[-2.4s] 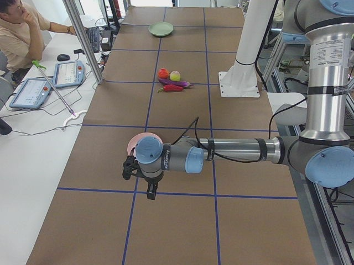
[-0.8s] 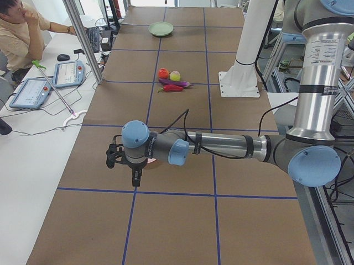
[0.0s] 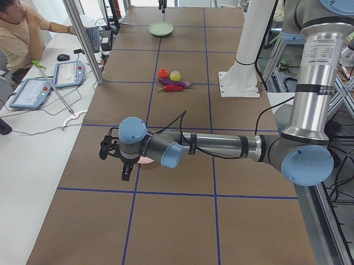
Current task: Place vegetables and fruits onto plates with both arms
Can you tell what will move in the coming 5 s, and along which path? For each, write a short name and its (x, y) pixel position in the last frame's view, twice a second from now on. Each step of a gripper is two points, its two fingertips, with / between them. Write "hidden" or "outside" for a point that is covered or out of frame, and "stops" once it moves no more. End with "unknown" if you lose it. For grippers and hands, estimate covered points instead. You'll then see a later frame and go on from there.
red round fruit: (163, 73) (163, 73) (163, 73) (163, 73) (163, 73) (163, 73) (163, 73) (160, 71) (150, 48) (146, 30) (151, 21)
robot's left gripper: (127, 176)/(132, 157) (124, 168)/(131, 150) (124, 168)/(131, 150) (125, 168)/(131, 150) (125, 168)/(131, 150) (125, 168)/(131, 150) (125, 168)/(131, 150) (125, 168)/(132, 150) (125, 166)/(131, 148) (124, 154)/(131, 137) (124, 150)/(130, 134)
robot's right gripper: (163, 13)/(160, 10) (158, 27)/(156, 24) (157, 43)/(157, 38) (158, 62)/(158, 55) (160, 74)/(160, 66) (162, 76)/(161, 68) (163, 77)/(163, 69) (161, 75)/(161, 68) (148, 53)/(148, 48) (146, 22)/(144, 18) (153, 16)/(151, 12)

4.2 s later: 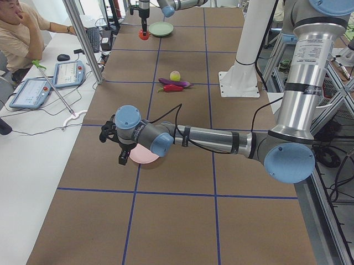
red round fruit: (144, 35) (149, 26) (154, 16) (158, 21) (161, 24) stops
robot's left gripper: (125, 161)/(132, 144) (124, 150)/(130, 134) (123, 150)/(130, 133) (124, 149)/(130, 133) (124, 149)/(131, 133) (124, 148)/(131, 132) (127, 145)/(133, 129) stops
robot's right gripper: (144, 36)/(143, 32) (150, 16)/(148, 12) (155, 17)/(152, 14) (159, 22)/(157, 18) (162, 25)/(159, 21) (155, 24)/(153, 19) (155, 39)/(155, 35) (166, 63)/(167, 57) (173, 77)/(174, 69) (175, 79)/(175, 71) (175, 79)/(175, 72)

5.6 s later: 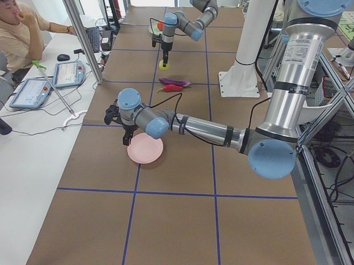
yellow-green round fruit: (164, 65) (157, 46) (152, 32) (155, 31) (158, 30) (160, 29) stops
robot's left gripper: (129, 143)/(135, 127) (130, 141)/(135, 126) (130, 141)/(136, 125) (131, 141)/(137, 125) (132, 139)/(138, 123) (135, 122)/(139, 109) (146, 98)/(148, 87) (154, 85)/(155, 75) (160, 84)/(162, 76) (164, 83)/(165, 78) (163, 82)/(164, 78)
robot's right gripper: (164, 67)/(164, 61) (153, 45)/(151, 40) (153, 32)/(151, 27) (160, 28)/(158, 24) (161, 28)/(158, 22) (157, 27)/(155, 22) stops

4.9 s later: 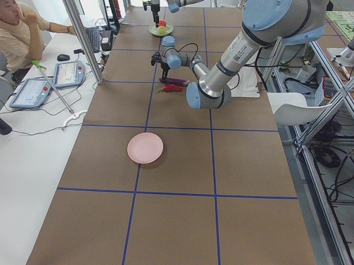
purple eggplant: (175, 82) (166, 86) (156, 90) (153, 118) (153, 139) (153, 148) stops
red chili pepper: (171, 88) (171, 88) (171, 88) (171, 88) (171, 88) (171, 88) (171, 88) (171, 88) (171, 88) (167, 90) (160, 93)
robot's left gripper: (164, 82)/(165, 79) (155, 79)/(156, 75) (143, 91)/(145, 87) (139, 120)/(142, 116) (139, 135)/(143, 131) (137, 136)/(144, 128) (137, 114)/(143, 103) (157, 94)/(158, 84) (166, 91)/(166, 83) (168, 92)/(168, 86) (163, 88)/(163, 85)

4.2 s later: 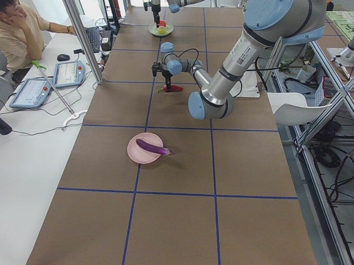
red chili pepper: (171, 88) (164, 91) (156, 94) (150, 103) (148, 129) (147, 139) (148, 140) hidden hidden hidden hidden
robot's left gripper: (168, 92)/(167, 84) (167, 91)/(167, 87) (156, 87)/(157, 84) (142, 106)/(145, 103) (140, 132)/(144, 129) (139, 142)/(146, 134) (135, 144)/(143, 132) (131, 160)/(136, 145) (139, 184)/(142, 165) (162, 198)/(164, 177) (171, 202)/(172, 181)
robot's right gripper: (158, 28)/(155, 23) (158, 28)/(155, 23) (157, 28)/(155, 23) (157, 28)/(155, 23) (157, 27)/(155, 22) (156, 21)/(154, 17) (158, 8)/(156, 4) (169, 3)/outside (174, 4)/outside stops

